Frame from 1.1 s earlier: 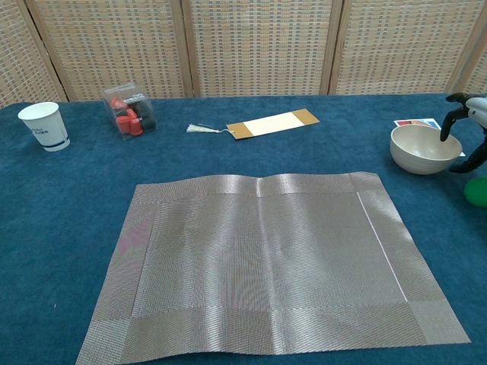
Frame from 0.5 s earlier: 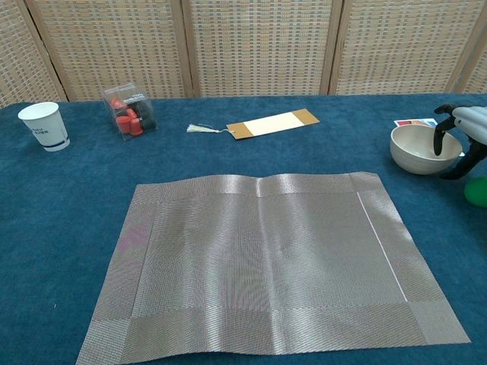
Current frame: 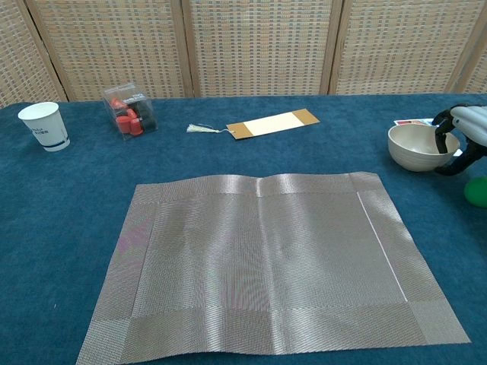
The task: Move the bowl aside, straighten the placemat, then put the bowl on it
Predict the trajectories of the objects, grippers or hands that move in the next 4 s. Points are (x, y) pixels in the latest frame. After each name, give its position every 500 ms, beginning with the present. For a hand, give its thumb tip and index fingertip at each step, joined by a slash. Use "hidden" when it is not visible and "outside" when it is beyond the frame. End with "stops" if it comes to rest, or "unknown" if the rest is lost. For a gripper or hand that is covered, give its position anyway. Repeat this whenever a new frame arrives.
beige bowl: (422, 148) (431, 134) (401, 153) (366, 193) (328, 234) (302, 227) (306, 234) (319, 227) (324, 224)
robot hand: (435, 170)/(443, 153) (435, 166)/(447, 148) (422, 181)/(427, 166) (398, 220)/(396, 205) (369, 259)/(361, 241) (338, 251)/(334, 233) (355, 253)/(339, 218) (438, 220)/(407, 158) outside

